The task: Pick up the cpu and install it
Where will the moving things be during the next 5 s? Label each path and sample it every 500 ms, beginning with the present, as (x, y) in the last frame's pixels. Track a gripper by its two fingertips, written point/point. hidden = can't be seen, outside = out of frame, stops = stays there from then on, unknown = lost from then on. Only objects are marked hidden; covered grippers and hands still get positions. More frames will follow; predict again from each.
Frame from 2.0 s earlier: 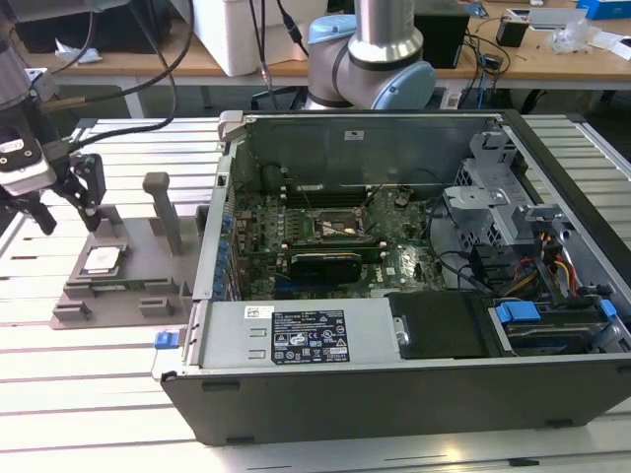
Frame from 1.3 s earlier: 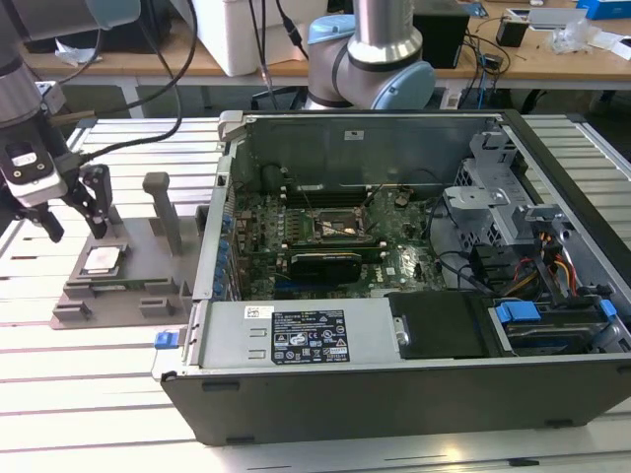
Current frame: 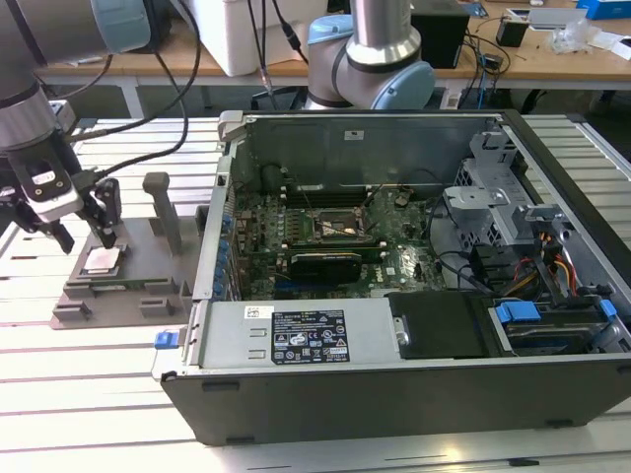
silver square CPU: (102, 259) (102, 259) (102, 259) (102, 259) (101, 259) (101, 259) (101, 259) (99, 257) (96, 252) (93, 248) (89, 243)
black two-finger gripper: (69, 252)/(108, 247) (78, 260)/(116, 256) (83, 265)/(120, 261) (83, 267)/(120, 263) (83, 267)/(119, 264) (84, 267)/(118, 264) (84, 267)/(118, 264) (82, 264)/(117, 261) (79, 260)/(115, 256) (76, 256)/(112, 252) (73, 251)/(109, 247)

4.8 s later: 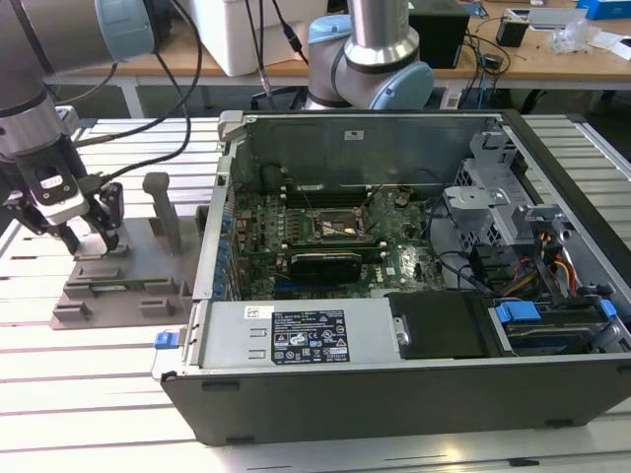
silver square CPU: (91, 245) (87, 240) (82, 232) (77, 224) (72, 216) (67, 208) (63, 200) (58, 191) (53, 183) (47, 173) (41, 164)
black two-finger gripper: (74, 253)/(110, 249) (70, 248)/(108, 244) (65, 240)/(104, 236) (59, 231)/(99, 227) (54, 223)/(95, 219) (49, 214)/(91, 210) (43, 205)/(87, 201) (38, 197)/(82, 193) (33, 189)/(78, 185) (26, 179)/(73, 175) (19, 169)/(68, 166)

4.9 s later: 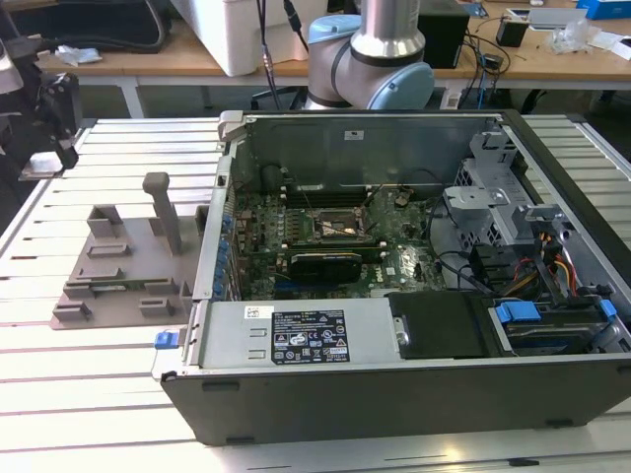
silver square CPU: (42, 166) (36, 156) (30, 146) (25, 135) (19, 125) (14, 115) (21, 110) (36, 110) (60, 112) (85, 114) (110, 115)
black two-finger gripper: (21, 171)/(69, 168) (13, 162)/(63, 158) (8, 151)/(58, 147) (6, 141)/(53, 137) (3, 130)/(48, 126) (1, 120)/(43, 116) (5, 115)/(50, 112) (14, 115)/(65, 112) (36, 117)/(88, 114) (62, 119)/(112, 116) (88, 122)/(137, 119)

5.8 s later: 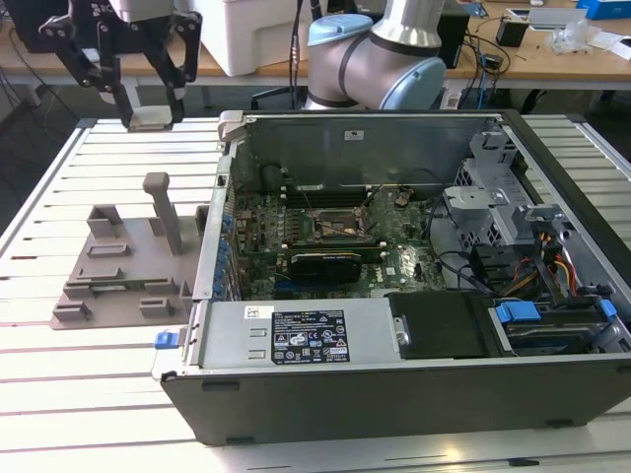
silver square CPU: (151, 118) (172, 119) (188, 120) (201, 120) (211, 121) (232, 127) (253, 133) (274, 142) (295, 150) (316, 158) (329, 166)
black two-finger gripper: (129, 125)/(176, 122) (148, 127)/(196, 123) (165, 127)/(212, 124) (179, 129)/(226, 124) (187, 129)/(235, 125) (209, 135)/(256, 131) (231, 142)/(276, 138) (252, 150)/(297, 146) (274, 158)/(317, 154) (296, 165)/(337, 162) (310, 173)/(349, 170)

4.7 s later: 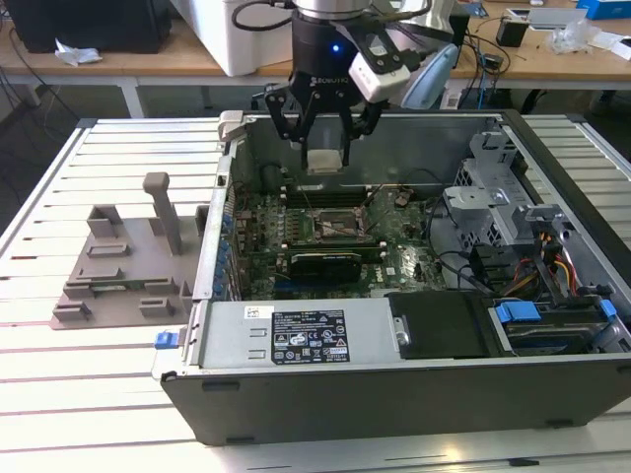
silver square CPU: (324, 162) (332, 169) (340, 176) (346, 183) (346, 187) stops
black two-finger gripper: (305, 169)/(345, 166) (313, 176)/(352, 173) (322, 183)/(359, 180) (328, 190)/(365, 187) (328, 194)/(364, 191) (328, 195)/(364, 192) stops

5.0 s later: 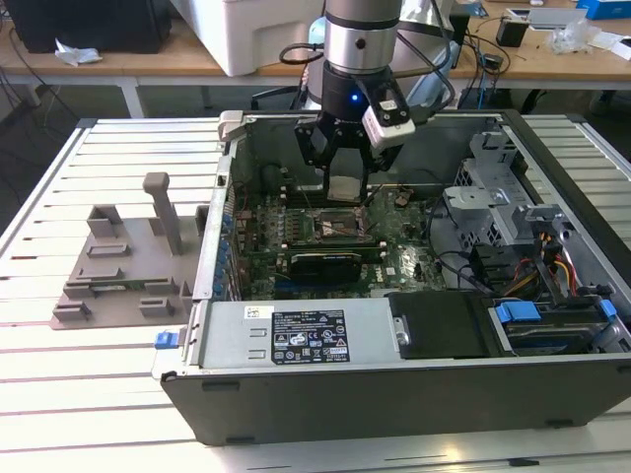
black two-finger gripper: (325, 192)/(362, 196) (325, 191)/(361, 197) (325, 190)/(360, 198) (325, 189)/(359, 199) (324, 187)/(358, 200) (324, 186)/(357, 201) (324, 185)/(355, 202) (325, 184)/(354, 202) stops

